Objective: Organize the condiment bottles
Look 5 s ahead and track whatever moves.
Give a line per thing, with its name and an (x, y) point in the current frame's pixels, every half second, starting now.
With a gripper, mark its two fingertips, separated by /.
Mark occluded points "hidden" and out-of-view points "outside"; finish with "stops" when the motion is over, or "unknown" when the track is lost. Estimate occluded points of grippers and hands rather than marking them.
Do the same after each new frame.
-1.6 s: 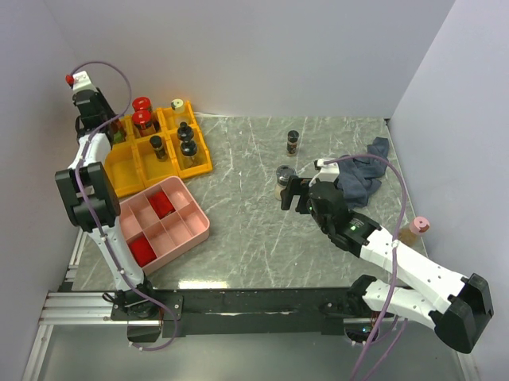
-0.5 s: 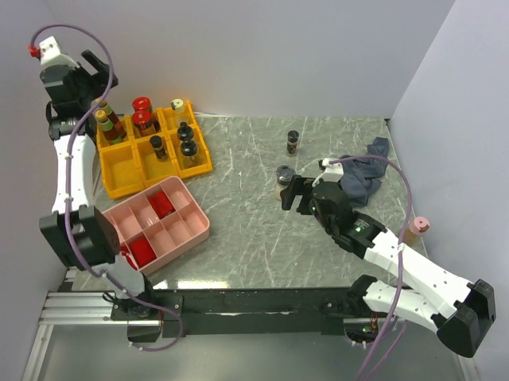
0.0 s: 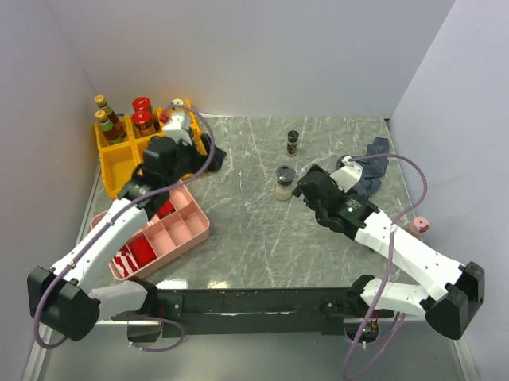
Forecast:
robot's left gripper: (199, 153)/(224, 153) (237, 186)/(260, 195) (228, 190)/(252, 199) (222, 190)/(247, 198) (219, 188)/(244, 196) (218, 187)/(243, 195) (216, 186)/(242, 194) (217, 186)/(242, 194) (204, 184)/(230, 188) (185, 170)/(212, 169) (169, 178)/(197, 174)
robot's right gripper: (303, 185)/(327, 201) (342, 194)/(360, 217) (403, 199)/(408, 228) (418, 202)/(419, 229) (415, 212)/(414, 236) (418, 218)/(415, 240) (417, 223)/(416, 235) (403, 200)/(405, 212) (362, 165)/(370, 175) (291, 191)/(304, 196) (245, 207)/(258, 208)

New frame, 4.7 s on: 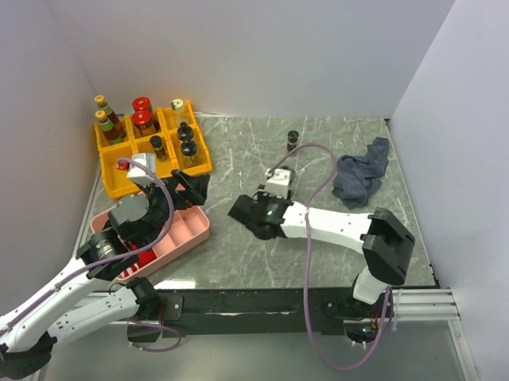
pink-capped spice jar: hidden hidden hidden (247, 215) (247, 215) (247, 215) (231, 167) (194, 101) (172, 94) (174, 106) (174, 114)
robot's left gripper: (180, 176)/(208, 174) (171, 179)/(199, 174) (177, 180)/(205, 176) (211, 189)/(239, 190) (234, 199)/(256, 204) (242, 205)/(253, 208) (226, 162)/(240, 163) (174, 76)/(188, 72) (160, 89)/(173, 86) (163, 100)/(176, 97) (166, 109)/(178, 107)
robot's right gripper: (271, 201)/(284, 204) (241, 212)/(255, 211) (237, 212)/(265, 207) (285, 194)/(313, 195) (294, 198)/(321, 199) (294, 200)/(321, 202) (288, 204)/(316, 204) (288, 203)/(316, 204) (284, 204)/(312, 204) stops

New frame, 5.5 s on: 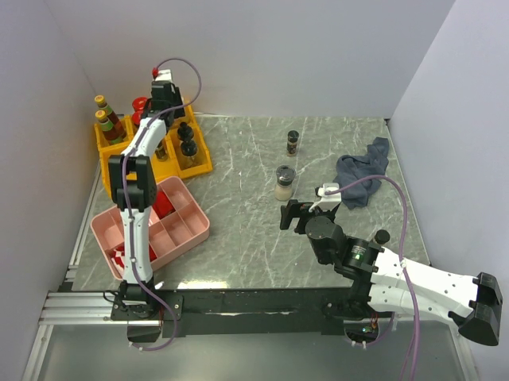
robot's left gripper: (169, 111)/(180, 110) (163, 113)/(186, 109) (164, 93)/(190, 85) (220, 171)/(246, 175) (240, 191)/(266, 203) (233, 190)/(260, 199) (228, 189)/(256, 197) (226, 190)/(254, 197) (224, 190)/(252, 196) (201, 191)/(231, 190) (191, 191)/(218, 187)
robot's right gripper: (283, 206)/(311, 205) (283, 205)/(311, 205) (282, 204)/(309, 209) (294, 206)/(320, 219) (322, 207)/(345, 227) (359, 208)/(374, 233) (378, 220)/(389, 247) (385, 222)/(392, 243) (378, 218)/(383, 230) (313, 208)/(320, 213) (333, 194)/(354, 207)

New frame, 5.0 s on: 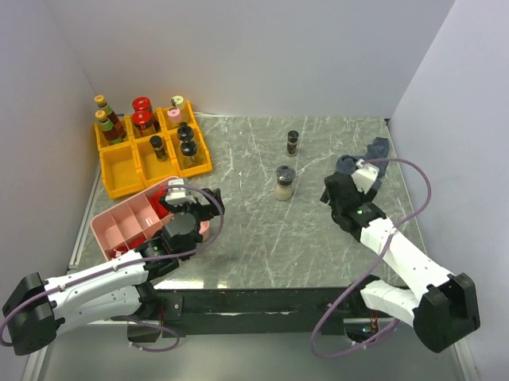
small black-capped spice jar: hidden (356, 224) (357, 226) (356, 227) (339, 224) (299, 213) (258, 213) (241, 213) (241, 213) (240, 213) hidden
robot's left gripper: (190, 193)/(218, 188) (188, 192)/(215, 188) (189, 193)/(216, 188) (190, 192)/(216, 188) (188, 192)/(214, 188) (198, 193)/(223, 192) (203, 199)/(226, 200) (206, 202)/(231, 202) (216, 201)/(241, 203) (226, 204)/(238, 205) (226, 206)/(238, 207)
robot's right gripper: (332, 193)/(355, 204) (334, 206)/(354, 199) (336, 218)/(355, 209) (340, 223)/(352, 216) (326, 215)/(336, 209) (282, 206)/(291, 197) (245, 218)/(248, 205) (228, 211)/(230, 197) (226, 214)/(227, 199) (224, 217)/(225, 204) (223, 221)/(226, 198)

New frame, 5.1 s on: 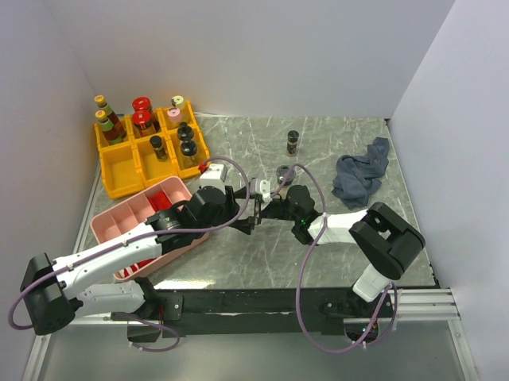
small black-capped spice jar: hidden (231, 212) hidden hidden (139, 145) (142, 147) (145, 152) (146, 154) hidden hidden (146, 152)
robot's left gripper: (226, 206)/(238, 207) (217, 197)/(229, 198) (177, 154)/(189, 150) (121, 142)/(131, 134) (129, 139)/(138, 132) (132, 138)/(141, 132) (135, 144)/(144, 137) (136, 148)/(146, 140) (121, 138)/(142, 120) (173, 129)/(199, 122) (240, 151)/(265, 161)
robot's right gripper: (223, 223)/(227, 197) (232, 225)/(238, 197) (246, 192)/(266, 174) (277, 188)/(302, 179) (288, 183)/(314, 177) (289, 183)/(315, 177) (290, 182)/(316, 176) (290, 182)/(316, 176) (286, 184)/(313, 178) (290, 182)/(317, 178) (304, 183)/(330, 180)

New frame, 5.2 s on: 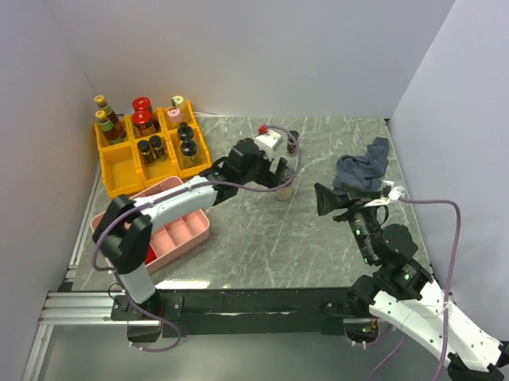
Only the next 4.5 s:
wide glass shaker with dark lid: (284, 183) (284, 183) hidden hidden hidden hidden hidden (122, 166) stops
robot's left gripper: (261, 162)/(283, 176) (281, 165)/(300, 181) (281, 168)/(295, 179) (262, 164)/(278, 173) (197, 112)/(217, 113) (108, 122)/(127, 112) (93, 149)/(108, 136) (103, 163)/(117, 151) (97, 151)/(118, 133) (175, 130)/(197, 120)
robot's right gripper: (316, 183)/(341, 182) (319, 182)/(344, 182) (318, 181)/(343, 182) (317, 181)/(342, 181) (316, 181)/(341, 181) (316, 182)/(340, 181) (316, 182)/(340, 181) (316, 182)/(340, 181) (314, 181)/(338, 181) (299, 167)/(327, 170)

